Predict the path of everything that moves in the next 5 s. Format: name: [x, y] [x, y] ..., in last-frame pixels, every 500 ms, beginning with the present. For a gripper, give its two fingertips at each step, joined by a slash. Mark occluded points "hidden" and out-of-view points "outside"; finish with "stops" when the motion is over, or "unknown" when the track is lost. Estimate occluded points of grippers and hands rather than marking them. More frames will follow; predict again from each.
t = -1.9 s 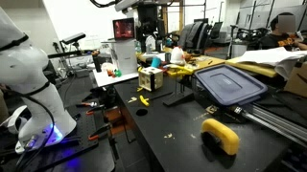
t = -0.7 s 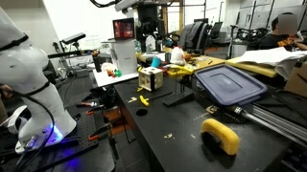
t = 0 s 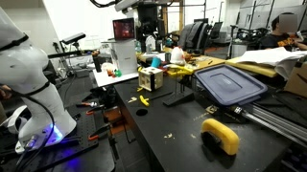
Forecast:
gripper: [159, 51]/[145, 51] [159, 51]/[145, 51] [161, 54]/[148, 54] [160, 57]/[149, 55] [156, 55]/[144, 55] [154, 56]/[142, 57] [154, 57]/[142, 58] [155, 56]/[144, 57] [149, 60]/[139, 61] [143, 63]/[133, 63] [145, 68]/[135, 68]

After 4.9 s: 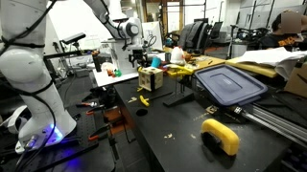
wooden shape sorter box: [151, 79] [151, 79] [151, 79] [151, 79] [150, 79] [151, 79] [154, 74] [156, 76] [155, 80] stops
yellow T-handle hex key: [141, 70] [141, 70] [141, 70] [141, 70] [141, 70] [141, 69] [144, 65] [145, 61] [143, 58] stops
gripper: [145, 67]/[134, 67] [144, 69]/[133, 69] [142, 69]/[131, 69] [142, 69]/[132, 69] [140, 70]/[135, 70] [140, 69]/[139, 69] [144, 64]/[143, 64] [143, 61]/[142, 61] [141, 67]/[140, 67] [140, 66]/[138, 66] [141, 59]/[139, 59]

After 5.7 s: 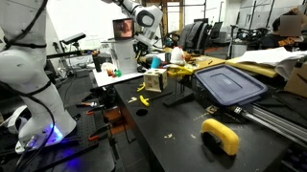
yellow T-handle hex key: [139, 56] [141, 60] [144, 67] [146, 71] stops
gripper: [138, 60]/[137, 59] [140, 63]/[138, 62] [142, 66]/[141, 65] [144, 68]/[143, 67] [153, 67]/[145, 63] [160, 59]/[150, 57] [156, 59]/[148, 60] [152, 60]/[145, 63] [150, 63]/[144, 67] stops

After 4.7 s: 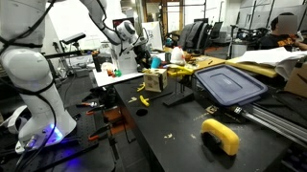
gripper: [150, 64]/[144, 68] [148, 64]/[141, 67] [149, 66]/[142, 69] [150, 70]/[145, 72] [149, 71]/[147, 72] [149, 71]/[148, 71] [145, 69]/[143, 70] [149, 63]/[144, 64] [148, 63]/[141, 64] [146, 66]/[142, 66] [147, 66]/[140, 66]

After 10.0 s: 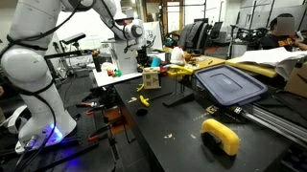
yellow T-handle hex key: [144, 69] [144, 64] [143, 60] [141, 58] [140, 56] [141, 56] [143, 62] [145, 69] [148, 69] [152, 60] [154, 54]
gripper: [145, 68]/[144, 67] [145, 63]/[144, 63] [144, 59]/[143, 59] [145, 59]/[144, 59] [141, 55]/[141, 54] [143, 54]/[143, 52] [146, 60]/[147, 59] [148, 69]/[149, 68] [151, 69]/[151, 68] [155, 56]/[155, 56] [158, 52]/[157, 51]

